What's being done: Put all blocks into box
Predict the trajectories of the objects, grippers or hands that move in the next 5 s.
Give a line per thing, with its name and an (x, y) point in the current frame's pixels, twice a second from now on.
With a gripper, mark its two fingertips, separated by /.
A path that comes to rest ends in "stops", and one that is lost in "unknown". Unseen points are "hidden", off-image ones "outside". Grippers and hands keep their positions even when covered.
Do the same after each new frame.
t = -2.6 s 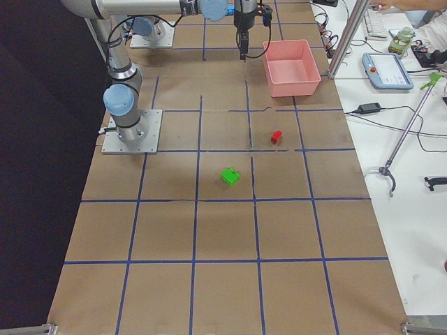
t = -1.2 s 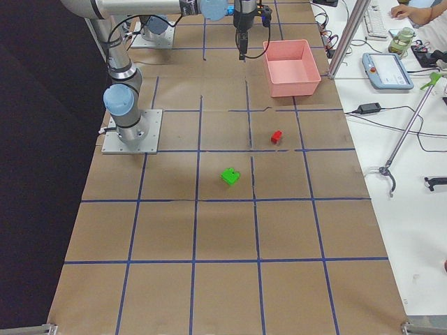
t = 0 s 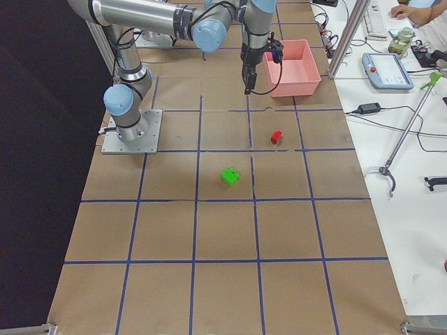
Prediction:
green block: (230, 176) (230, 176) (230, 176) (230, 176) (230, 176) (230, 176) (230, 176) (230, 176) (230, 176) (233, 171) (241, 161)
blue block: hidden (230, 6) hidden hidden hidden (286, 27) (284, 43) (281, 58) stops
robot's left gripper: (231, 7)/(232, 14) (229, 11)/(230, 16) (231, 9)/(231, 11) (240, 0)/(240, 2) outside/(266, 1) (286, 29)/(286, 31) (288, 42)/(288, 46) (282, 20)/(283, 29) (265, 1)/(264, 9) outside/(262, 3) outside/(268, 5)
robot's right gripper: (245, 78)/(247, 93) (245, 94)/(248, 112) (247, 113)/(248, 132) (247, 123)/(249, 143) (242, 138)/(255, 155) (236, 151)/(254, 164) (230, 163)/(247, 174) (227, 168)/(242, 180) (223, 168)/(239, 180) (224, 170)/(239, 182) (226, 172)/(238, 181)

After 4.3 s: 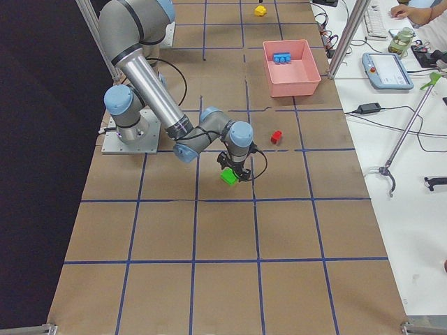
green block: (230, 176) (237, 166) (245, 155) (253, 139) (264, 108) (275, 76) (279, 67) (279, 73) hidden hidden hidden
robot's left gripper: outside/(261, 4) outside/(266, 3) (259, 3)/(269, 8) (255, 10)/(265, 15) (255, 12)/(263, 16) (258, 9)/(263, 13) (271, 6)/(274, 12) (279, 19)/(281, 24) (280, 40)/(280, 45) (282, 40)/(282, 47) (270, 22)/(271, 31)
robot's right gripper: (224, 169)/(240, 181) (225, 173)/(237, 181) (232, 167)/(243, 176) (254, 130)/(264, 140) (271, 87)/(278, 97) (279, 61)/(283, 70) (280, 60)/(283, 69) (290, 62)/(294, 74) (297, 78)/(303, 91) (295, 107)/(306, 121) (278, 123)/(291, 136)

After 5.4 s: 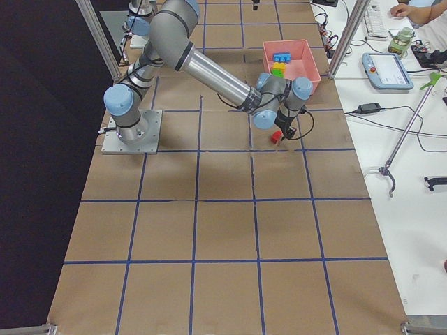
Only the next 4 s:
red block: (277, 137) (277, 137) (282, 120) (290, 94) (293, 81) (293, 77) (292, 73) stops
robot's left gripper: (252, 1)/(254, 9) outside outside stops
robot's right gripper: (269, 128)/(282, 140) (272, 134)/(282, 142) (279, 134)/(284, 138) (291, 103)/(296, 107) (289, 66)/(292, 71) (281, 60)/(284, 64) (284, 52)/(290, 63) (284, 55)/(288, 68) (262, 51)/(264, 65)

